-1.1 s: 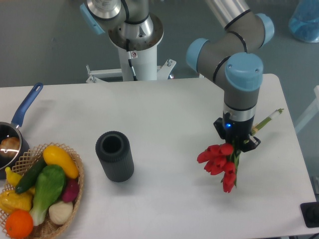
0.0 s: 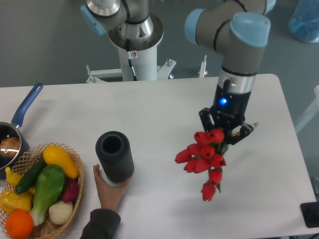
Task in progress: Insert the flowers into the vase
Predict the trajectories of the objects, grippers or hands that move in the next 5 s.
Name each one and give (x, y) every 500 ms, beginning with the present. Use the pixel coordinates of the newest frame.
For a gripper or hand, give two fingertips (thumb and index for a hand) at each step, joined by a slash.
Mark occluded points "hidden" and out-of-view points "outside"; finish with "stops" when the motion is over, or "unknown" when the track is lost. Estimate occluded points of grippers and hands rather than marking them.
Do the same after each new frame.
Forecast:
red tulip bouquet: (206, 157) (178, 149) (151, 140) (130, 135) (113, 133) (98, 138) (95, 150) (93, 159) (96, 166) (103, 170) (110, 170)
dark gray ribbed vase: (115, 156) (114, 167) (112, 177) stops
human hand: (130, 179)/(96, 165) (127, 197)/(99, 186) (122, 222)/(97, 209) outside outside outside outside outside outside outside outside
gripper: (218, 150)/(218, 150) (189, 148)/(189, 148) (157, 145)/(157, 145) (134, 131)/(134, 131) (114, 136)/(114, 136) (100, 140)/(100, 140) (99, 151)/(99, 151) (95, 159)/(95, 159) (99, 166)/(98, 166) (107, 171)/(106, 169) (126, 179)/(112, 161)

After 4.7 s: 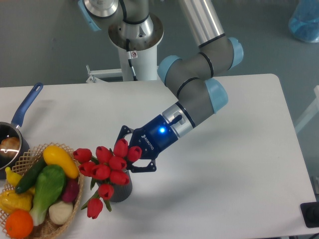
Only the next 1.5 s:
red tulip bouquet: (106, 171) (112, 169) (110, 161) (108, 154)
dark gray ribbed vase: (112, 177) (115, 176) (119, 174) (121, 172)
gripper: (111, 172)/(109, 170) (137, 181)/(116, 154) (148, 182)/(126, 158) (175, 172)/(150, 151)

